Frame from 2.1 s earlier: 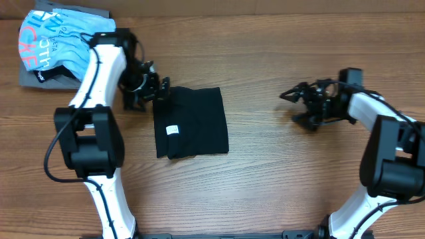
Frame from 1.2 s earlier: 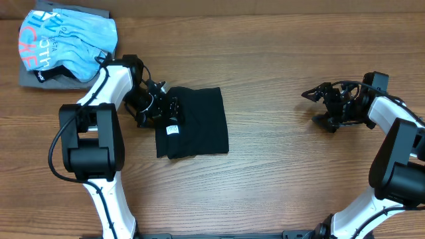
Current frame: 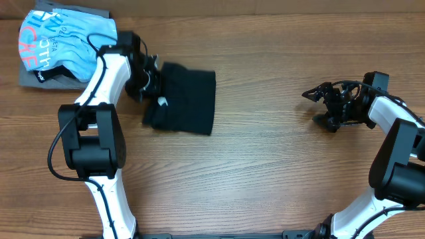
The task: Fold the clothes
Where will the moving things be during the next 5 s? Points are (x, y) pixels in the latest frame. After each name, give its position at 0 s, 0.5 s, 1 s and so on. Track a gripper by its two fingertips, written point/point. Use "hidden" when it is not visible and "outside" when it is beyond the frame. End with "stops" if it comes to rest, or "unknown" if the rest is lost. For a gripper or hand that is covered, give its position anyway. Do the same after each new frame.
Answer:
folded black garment with white tag: (183, 98) (160, 64) (132, 41) (107, 29) (85, 29) (69, 32) (64, 35) (63, 37) (62, 37) stops
robot's left gripper: (158, 92)/(159, 92) (141, 62)/(142, 62) (117, 34)/(118, 34) (89, 18)/(89, 18) (60, 21)/(61, 21) (32, 26)/(34, 26) (24, 42)/(46, 34) outside (26, 6)/(28, 5) (38, 32)/(43, 29) outside

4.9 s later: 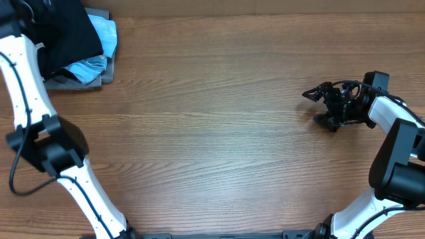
robot's left gripper: (9, 5)/outside outside outside stops
robot's right gripper: (303, 95)/(315, 117) (306, 89)/(316, 110) (311, 79)/(319, 99) (343, 123)/(373, 136) (335, 149)/(364, 165) (337, 151)/(367, 169) (325, 151)/(355, 155) (310, 133)/(339, 133) (311, 130)/(340, 129) (310, 132)/(339, 136) (310, 132)/(338, 136)

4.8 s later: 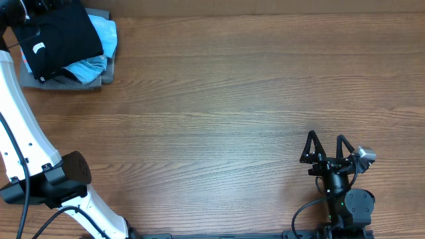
robot's left gripper: outside outside (91, 2)/outside (89, 76)/(132, 70) (87, 129)/(126, 121) (106, 134)/(141, 131) (107, 138)/(142, 136) (104, 139)/(140, 136) (106, 143)/(141, 139) stops

